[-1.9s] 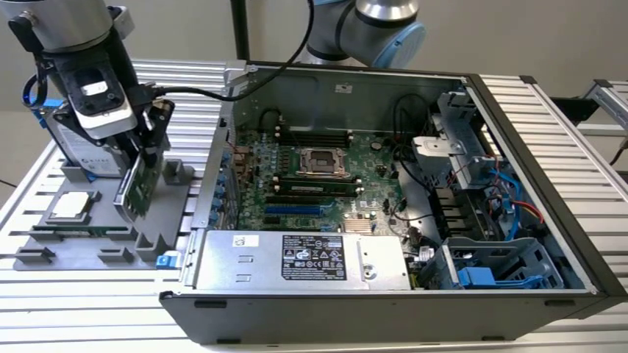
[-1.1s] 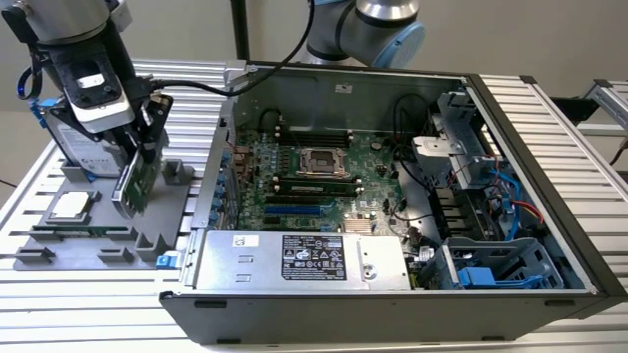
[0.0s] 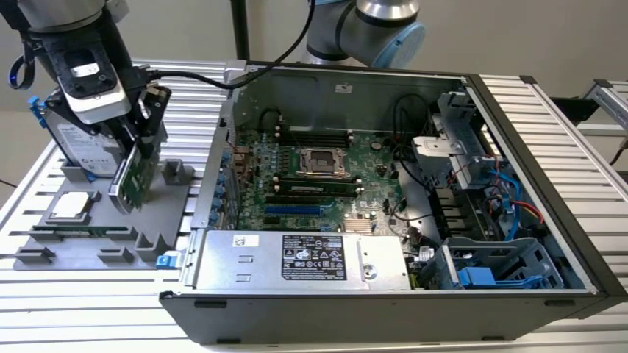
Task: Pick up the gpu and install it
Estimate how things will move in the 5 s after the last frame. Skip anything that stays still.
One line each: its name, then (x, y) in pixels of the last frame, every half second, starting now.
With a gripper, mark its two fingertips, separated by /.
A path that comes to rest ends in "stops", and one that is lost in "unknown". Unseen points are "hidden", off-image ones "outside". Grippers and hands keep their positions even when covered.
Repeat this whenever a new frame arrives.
green graphics card: (135, 173) (134, 170) (133, 167) (132, 163) (130, 159) (130, 157) (129, 154) (127, 150) (125, 144) (123, 139) (120, 134)
gripper: (143, 155)/(143, 155) (142, 152)/(142, 152) (140, 149)/(140, 149) (138, 145)/(138, 145) (137, 142)/(137, 142) (138, 140)/(138, 140) (137, 137)/(137, 137) (135, 133)/(135, 133) (133, 128)/(133, 128) (131, 122)/(131, 122) (128, 117)/(128, 117)

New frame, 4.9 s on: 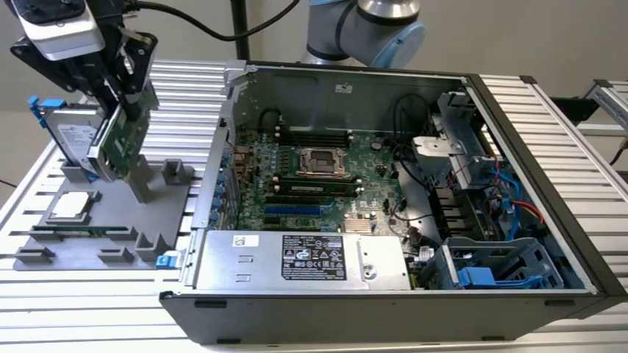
green graphics card: (121, 134) (119, 131) (117, 127) (115, 124) (115, 122) (115, 122) (116, 121) stops
gripper: (129, 118)/(129, 118) (127, 113)/(127, 113) (125, 110)/(125, 110) (123, 106)/(123, 106) (122, 103)/(122, 103) (121, 102)/(121, 102) (121, 101)/(121, 101) (125, 101)/(125, 101) stops

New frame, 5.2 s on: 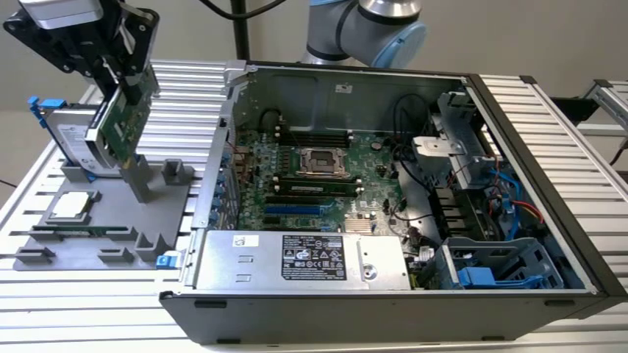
green graphics card: (121, 121) (123, 121) (127, 121) (128, 121) (130, 121) (135, 121) (140, 122) (145, 122) (149, 121) (153, 121) (158, 121)
gripper: (128, 102)/(128, 102) (131, 102)/(131, 102) (135, 102)/(135, 102) (137, 102)/(137, 102) (138, 102)/(138, 102) (142, 102)/(142, 102) (148, 102)/(148, 102) (152, 102)/(152, 102) (156, 102)/(156, 102) (160, 101)/(160, 101) (165, 101)/(165, 101)

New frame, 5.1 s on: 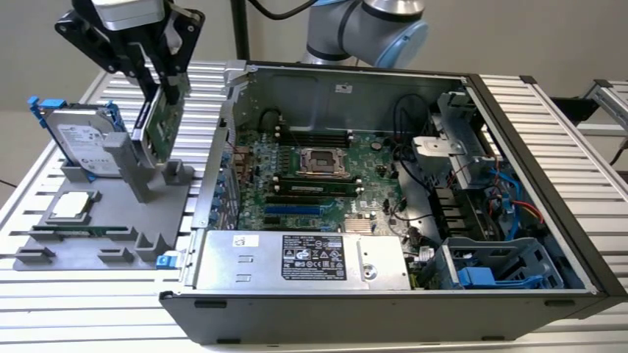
green graphics card: (159, 121) (165, 121) (171, 121) (178, 121) (183, 121) (190, 121) (195, 121) (200, 121) (207, 121) (215, 121) (224, 121)
gripper: (166, 101)/(166, 101) (172, 102)/(172, 102) (178, 102)/(178, 102) (185, 102)/(185, 102) (190, 102)/(190, 102) (196, 102)/(196, 102) (202, 102)/(202, 102) (207, 102)/(207, 102) (214, 103)/(214, 103) (222, 103)/(222, 103) (231, 103)/(231, 103)

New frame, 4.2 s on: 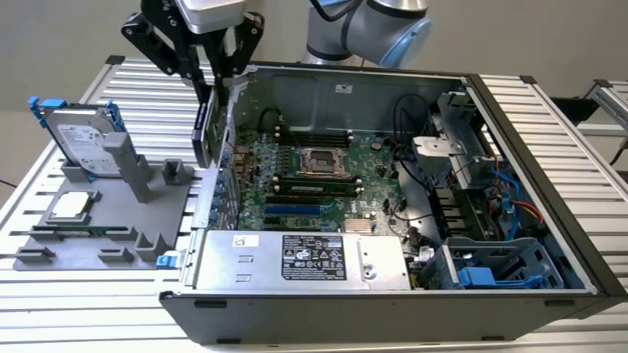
green graphics card: (210, 121) (219, 121) (228, 121) (236, 121) (245, 121) (254, 121) (264, 121) (275, 121) (284, 121) (293, 121) (302, 120)
gripper: (217, 103)/(217, 103) (225, 103)/(225, 103) (235, 103)/(235, 103) (243, 103)/(243, 103) (251, 104)/(251, 104) (259, 104)/(259, 104) (268, 104)/(268, 104) (278, 104)/(278, 104) (287, 104)/(287, 104) (295, 105)/(295, 105) (303, 105)/(303, 105)

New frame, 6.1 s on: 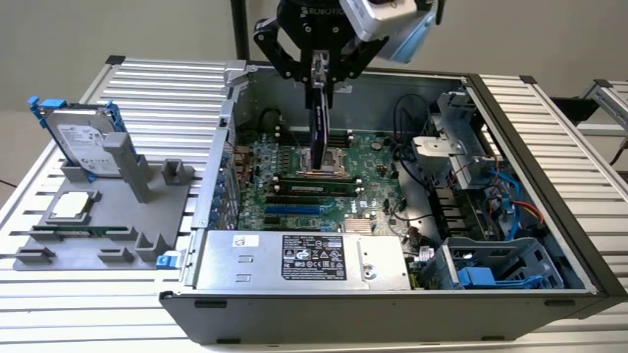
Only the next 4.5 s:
green graphics card: (320, 120) (329, 120) (338, 120) (345, 120) (352, 120) (357, 120) stops
gripper: (319, 105)/(319, 105) (327, 106)/(327, 106) (336, 106)/(336, 106) (344, 106)/(344, 106) (350, 106)/(350, 106) (356, 106)/(356, 106) stops

